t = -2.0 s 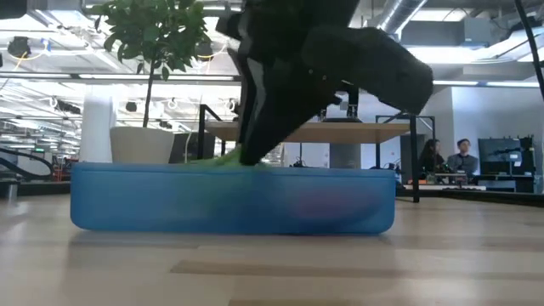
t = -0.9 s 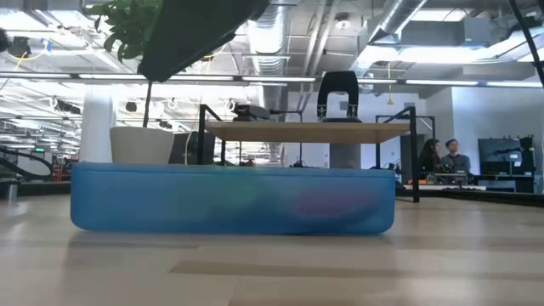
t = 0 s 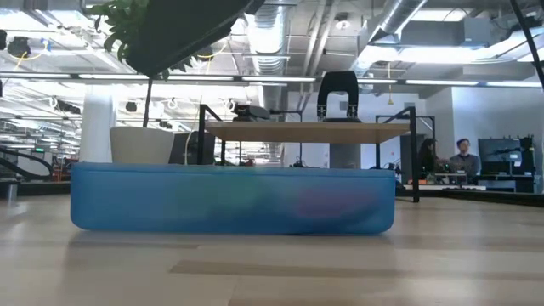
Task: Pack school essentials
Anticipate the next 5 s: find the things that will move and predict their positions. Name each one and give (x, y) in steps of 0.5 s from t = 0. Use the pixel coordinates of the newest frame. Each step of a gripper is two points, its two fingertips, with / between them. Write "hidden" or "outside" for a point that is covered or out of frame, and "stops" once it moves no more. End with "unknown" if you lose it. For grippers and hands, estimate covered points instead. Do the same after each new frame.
yellow and green crayon box: hidden hidden hidden hidden (88, 31) (180, 82) (212, 137) (198, 172) stops
light green stationery item: (228, 192) (228, 192) (228, 192) (228, 192) (228, 192) (228, 192) (235, 195) (249, 198) (255, 197) (257, 196) (259, 196)
robot's left gripper: outside outside outside outside (51, 32)/(40, 25) (195, 97)/(186, 88) (250, 144)/(226, 120) (248, 121)/(225, 103) (186, 104)/(181, 99) (147, 166)/(147, 166) (159, 201)/(159, 201)
robot's right gripper: (138, 67)/(150, 73) (130, 62)/(144, 69) (127, 61)/(142, 68) (134, 54)/(147, 63) outside outside outside outside (347, 105)/(348, 108) (355, 184)/(355, 184) (337, 210)/(338, 211)

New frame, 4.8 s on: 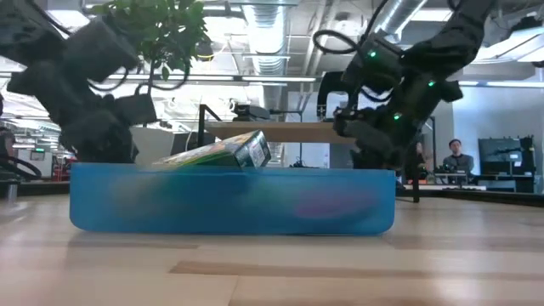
blue translucent pencil case: (233, 199) (240, 200) (246, 201) (247, 201) (247, 201) (247, 201) (230, 202) (261, 197) (292, 191) (290, 193) (285, 206)
yellow and green crayon box: (198, 172) (202, 172) (207, 172) (207, 172) (207, 172) (207, 172) (189, 172) (218, 172) (247, 173) (277, 180) (289, 184)
light green stationery item: (257, 196) (264, 196) (270, 196) (270, 196) (270, 196) (270, 196) (250, 198) hidden hidden hidden hidden
robot's left gripper: (144, 195)/(144, 195) (176, 197)/(176, 197) (186, 176)/(186, 176) (175, 182)/(175, 182) (181, 202)/(181, 202) (191, 195)/(191, 195) (193, 189)/(193, 189) (197, 163)/(197, 163) (196, 137)/(196, 137) (192, 98)/(192, 98) (192, 98)/(191, 98)
robot's right gripper: (342, 206)/(342, 206) (329, 189)/(330, 189) (320, 164)/(320, 164) (349, 177)/(349, 177) (349, 211)/(349, 211) (336, 191)/(336, 192) (336, 171)/(336, 172) (340, 158)/(340, 159) (344, 148)/(344, 148) (336, 121)/(336, 121) (324, 71)/(324, 71)

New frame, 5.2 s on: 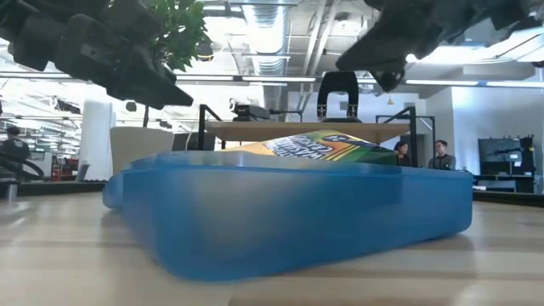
blue translucent pencil case: (287, 212) (287, 212) (287, 212) (298, 210) (317, 205) (325, 205) (324, 191) (323, 178) (326, 168) (328, 157) (330, 152)
yellow and green crayon box: (289, 184) (289, 184) (289, 184) (286, 182) (279, 180) (274, 178) (277, 179) (278, 180) (275, 180) (271, 180) (268, 180)
robot's left gripper: (189, 101)/(189, 101) (86, 89)/(86, 89) (62, 198)/(62, 198) (138, 218)/(138, 218) (173, 212)/(173, 212) (193, 200)/(193, 200) (215, 181)/(215, 181) (228, 166)/(228, 166) (218, 92)/(218, 92) (168, 83)/(168, 83) (161, 71)/(161, 71)
robot's right gripper: (336, 62)/(336, 63) (367, 80)/(367, 81) (339, 48)/(339, 49) (345, 120)/(345, 120) (341, 155)/(341, 155) (391, 204)/(391, 204) (362, 195)/(362, 195) (339, 144)/(339, 144) (351, 97)/(351, 97) (367, 35)/(366, 35) (363, 87)/(363, 88)

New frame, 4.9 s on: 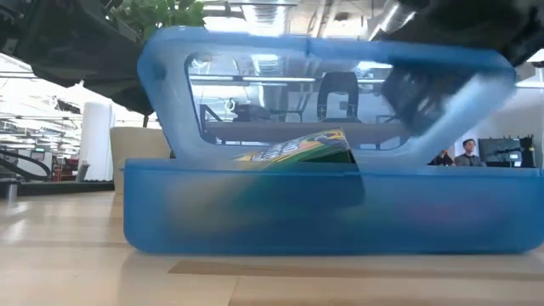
blue translucent pencil case: (330, 149) (332, 164) (334, 179) (337, 191) (322, 193) (286, 189) stops
yellow and green crayon box: (269, 180) (267, 182) (266, 183) (270, 185) (265, 186) (240, 184) stops
robot's left gripper: (161, 71)/(161, 71) (147, 74)/(147, 74) (139, 76)/(139, 76) (135, 73)/(135, 73) (141, 51)/(141, 51) outside outside outside (151, 3)/(151, 3) (137, 36)/(137, 36) (135, 69)/(135, 69)
robot's right gripper: (375, 50)/(375, 51) (311, 74)/(310, 76) (311, 126)/(310, 127) (334, 188)/(334, 189) (313, 205)/(313, 205) (253, 120)/(252, 123) (308, 17)/(308, 18) (373, 10)/(373, 11) (409, 17)/(409, 18) (440, 31)/(439, 32) (438, 49)/(438, 49)

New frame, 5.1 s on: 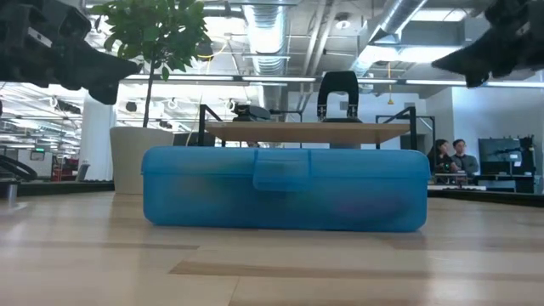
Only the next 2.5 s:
robot's right gripper: (432, 61)/(432, 61) (429, 73)/(428, 74) (425, 84)/(425, 85) stops

